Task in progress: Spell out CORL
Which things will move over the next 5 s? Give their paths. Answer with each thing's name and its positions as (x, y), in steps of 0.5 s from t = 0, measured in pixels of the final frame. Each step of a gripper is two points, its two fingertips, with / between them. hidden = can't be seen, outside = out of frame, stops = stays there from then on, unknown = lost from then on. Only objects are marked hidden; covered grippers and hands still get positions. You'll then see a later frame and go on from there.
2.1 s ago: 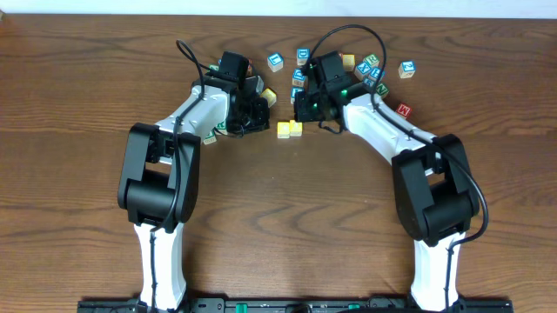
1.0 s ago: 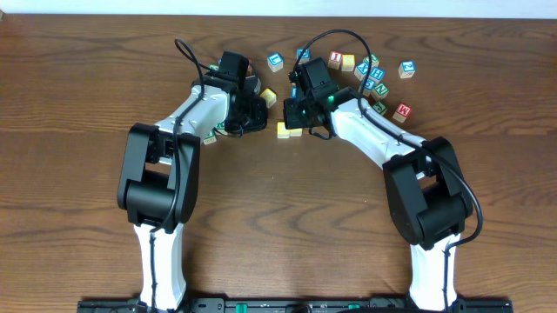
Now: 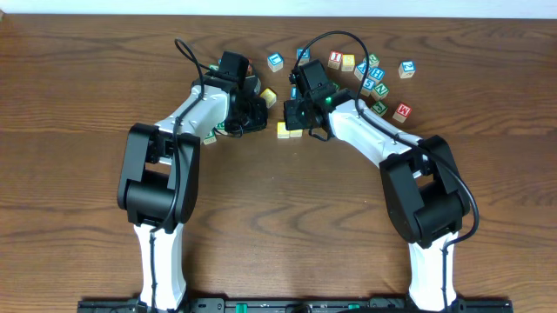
robot's left gripper: (263, 126)/(264, 126) (262, 126)/(264, 126) (262, 126)/(264, 126) (262, 126)/(264, 126) (259, 126)/(260, 126) (229, 84)/(230, 84) (188, 86)/(189, 86) (182, 84)/(184, 84) stops
robot's right gripper: (293, 116)/(293, 116) (293, 117)/(293, 117) (293, 117)/(293, 117) (292, 117)/(292, 117) (298, 110)/(301, 109) (316, 116)/(316, 116) (327, 80)/(333, 80) (359, 21)/(376, 21) (369, 45)/(382, 44) (361, 55)/(377, 54) (362, 57)/(376, 56)

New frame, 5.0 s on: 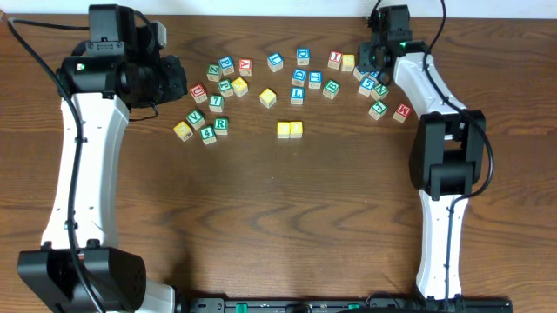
green R block: hidden hidden hidden hidden hidden (326, 114) (317, 126) (315, 124) (313, 132) (312, 136) (312, 136)
robot's right gripper: (362, 57)/(376, 56) (364, 60)/(376, 59) (371, 60)/(377, 60) (371, 59)/(378, 59) (375, 41)/(382, 41) (335, 94)/(342, 93) (312, 126)/(319, 125) (311, 121)/(319, 120) (307, 128)/(316, 126) (305, 130)/(320, 128) (310, 121)/(325, 119)

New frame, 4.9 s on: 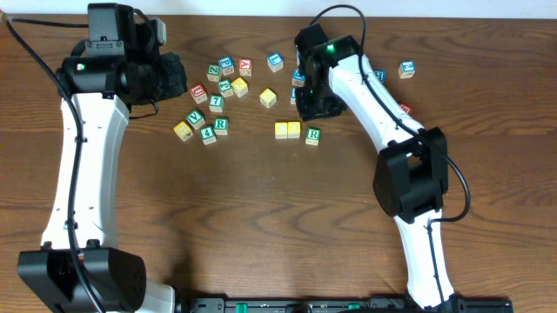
robot's right gripper: (306, 119)/(322, 117) (320, 136)/(331, 134) (321, 147)/(329, 145) (317, 147)/(317, 147) (315, 144)/(315, 144) (312, 147)/(312, 147) (324, 119)/(324, 119) (321, 130)/(321, 130) (314, 132)/(314, 132) (316, 129)/(316, 129) (310, 115)/(310, 115)

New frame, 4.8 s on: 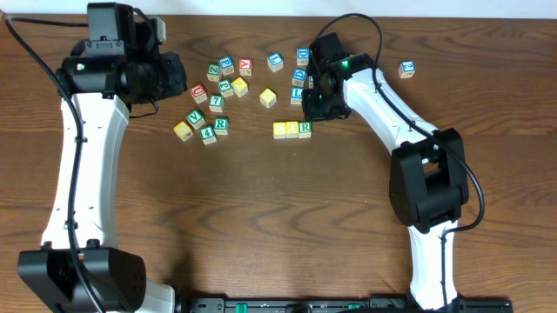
robot's left gripper: (181, 79)/(183, 78) (181, 78)/(183, 78) (181, 78)/(183, 78) (182, 79)/(183, 79) (182, 79)/(183, 79) (182, 79)/(183, 79) (182, 79)/(183, 79) (182, 79)/(183, 79) (183, 65)/(197, 62) (187, 40)/(220, 35) (193, 55)/(226, 51)
robot's right gripper: (313, 115)/(313, 115) (307, 126)/(307, 126) (306, 134)/(306, 134) (301, 136)/(301, 136) (303, 140)/(303, 140) (304, 138)/(304, 138) (303, 137)/(303, 137) (303, 136)/(303, 136) (330, 93)/(343, 92) (336, 99)/(353, 97) (335, 100)/(355, 98)

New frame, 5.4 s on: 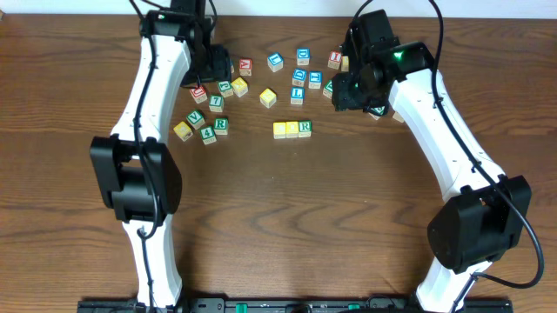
robot's left gripper: (199, 80)/(226, 76) (202, 95)/(226, 92) (206, 95)/(229, 92) (202, 97)/(225, 95) (204, 105)/(226, 103) (204, 103)/(226, 101) (204, 107)/(226, 105) (205, 111)/(227, 109) (204, 100)/(227, 98) (200, 87)/(224, 85) (174, 61)/(201, 57)
robot's right gripper: (334, 100)/(355, 98) (334, 100)/(356, 98) (334, 101)/(356, 99) (334, 101)/(356, 99) (334, 101)/(356, 99) (333, 100)/(356, 98) (333, 99)/(356, 96) (333, 99)/(356, 96) (332, 99)/(356, 96) (325, 81)/(348, 78) (292, 69)/(316, 67)

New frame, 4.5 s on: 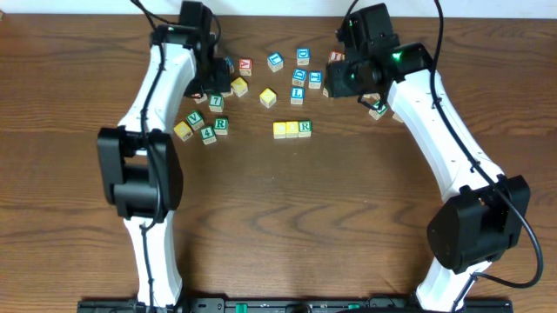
blue L block: (297, 96) (297, 96) (297, 96) (297, 96) hidden hidden hidden hidden (334, 105) (330, 120) hidden
robot's left gripper: (200, 87)/(224, 85) (174, 61)/(201, 57) (156, 66)/(184, 61) stops
robot's right gripper: (325, 81)/(348, 78) (292, 69)/(316, 67) (289, 86)/(308, 86) (290, 85)/(308, 85) (291, 93)/(306, 93) (292, 94)/(304, 93) (295, 92)/(304, 91) (318, 79)/(329, 78) (327, 106)/(337, 104) (320, 123)/(330, 122) (319, 128)/(328, 127)

